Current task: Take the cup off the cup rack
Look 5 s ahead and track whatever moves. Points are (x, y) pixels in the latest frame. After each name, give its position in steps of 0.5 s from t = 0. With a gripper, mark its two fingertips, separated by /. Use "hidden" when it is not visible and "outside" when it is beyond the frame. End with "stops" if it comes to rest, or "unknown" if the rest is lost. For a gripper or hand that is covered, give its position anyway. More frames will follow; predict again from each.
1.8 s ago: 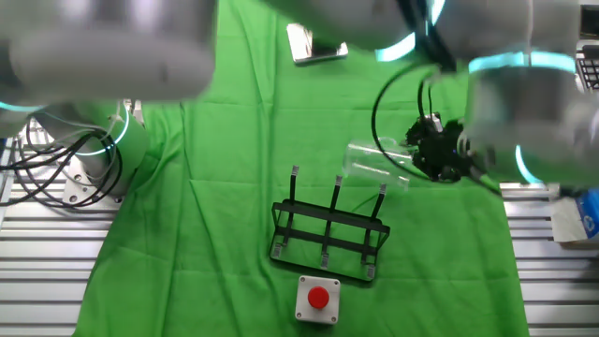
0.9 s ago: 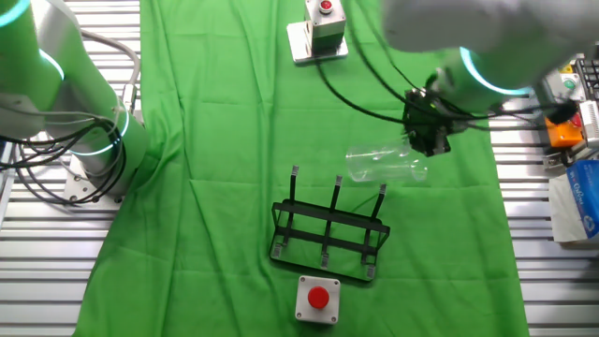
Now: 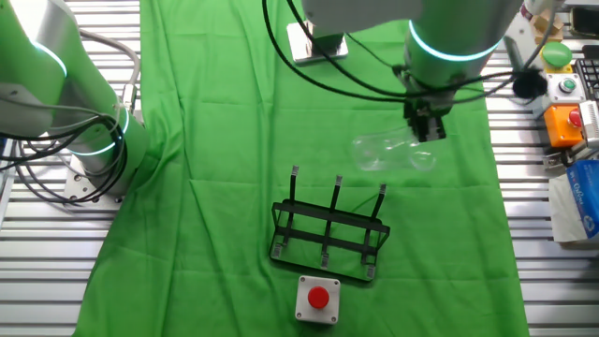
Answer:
clear cup with handle: (395, 151) (414, 149) (418, 153) (421, 159) (425, 161) (430, 156) (433, 154) (433, 157) (434, 159) (434, 162) (435, 166)
gripper: (422, 124)/(423, 128) (433, 123)/(434, 127) (435, 126)/(436, 130) (439, 133)/(440, 137) (442, 135)/(443, 139) (450, 129)/(451, 133) (452, 130)/(453, 134) (452, 132)/(453, 136) (452, 134)/(453, 138) (451, 136)/(452, 140) (449, 129)/(453, 148)

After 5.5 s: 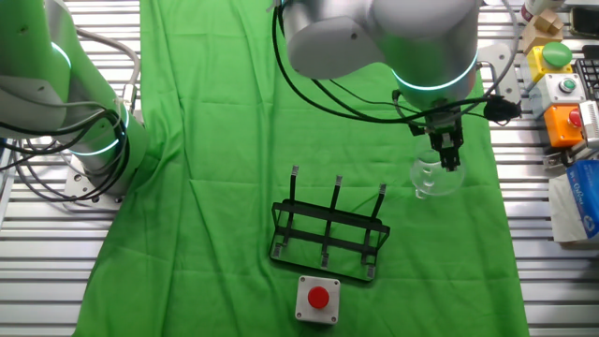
clear cup with handle: (435, 169) (443, 169) (443, 169) (445, 163) stops
gripper: (444, 119)/(450, 158) (443, 112)/(452, 160) (447, 108)/(451, 158) (453, 106)/(454, 148) (458, 99)/(456, 140) (461, 94)/(457, 137) (462, 91)/(459, 134) (460, 91)/(460, 133) (459, 92)/(460, 134) (460, 98)/(458, 139) (460, 99)/(458, 139)

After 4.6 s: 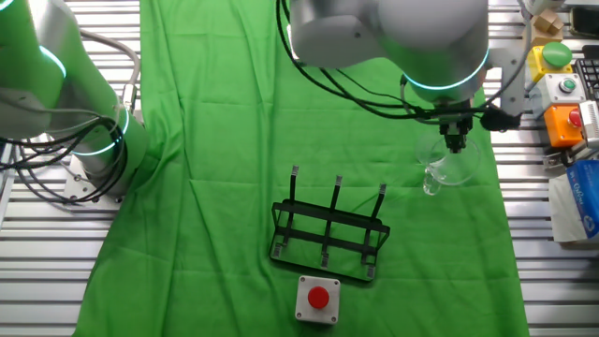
clear cup with handle: (446, 160) (446, 160) (447, 161) (448, 161) (449, 163) (449, 165) (449, 164) (451, 164) (454, 169) stops
gripper: (461, 98)/(459, 139) (460, 99)/(459, 139) (460, 105)/(459, 144) (457, 108)/(465, 145) (456, 115)/(470, 150) (456, 124)/(467, 153) (459, 130)/(467, 153) (460, 139)/(464, 151) stops

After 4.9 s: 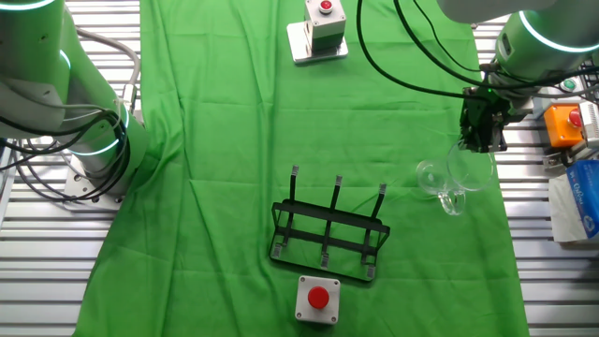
clear cup with handle: (456, 172) (456, 172) (456, 172) (453, 196) (453, 198) (455, 194) (456, 181) (455, 163) (448, 149) (446, 147) (440, 142)
gripper: (463, 142)/(464, 148) (463, 142)/(464, 148) (463, 142)/(464, 148) (459, 166)/(460, 167) (456, 179)/(457, 180) (457, 166)/(458, 167) (458, 149)/(459, 151) (435, 136)/(436, 137) (453, 120)/(453, 121) stops

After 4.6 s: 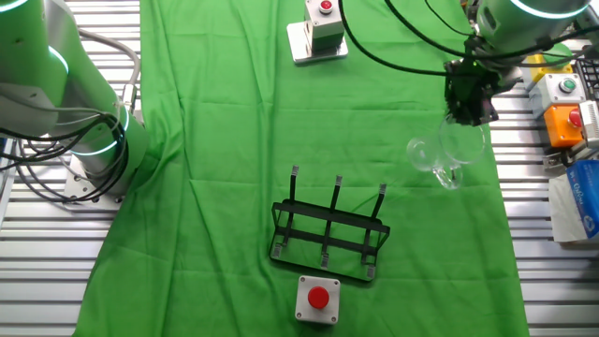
clear cup with handle: (446, 147) (439, 141) (431, 135) (421, 125) (416, 121) (417, 116) (419, 114) (416, 112) stops
gripper: (450, 118)/(451, 119) (451, 118)/(452, 119) (442, 114)/(443, 115) (417, 97)/(418, 98) (412, 93)/(413, 94) (412, 87)/(413, 89) (413, 87)/(414, 88) (412, 86)/(415, 88) (406, 78)/(421, 95) (405, 57)/(433, 98) (417, 59)/(445, 101)

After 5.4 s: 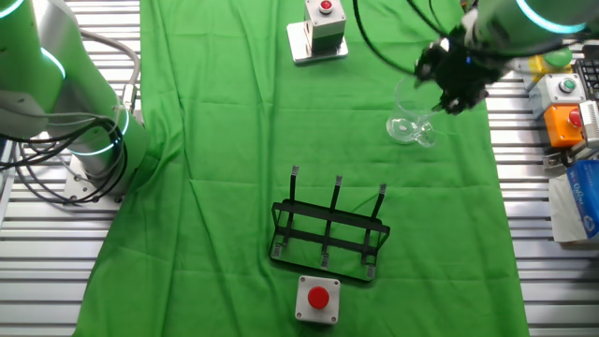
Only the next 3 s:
gripper: (418, 87)/(439, 113) (428, 110)/(431, 114) (428, 111)/(428, 111) (428, 111)/(428, 111) (428, 111)/(428, 111) (436, 130)/(436, 130) (467, 178)/(467, 178)

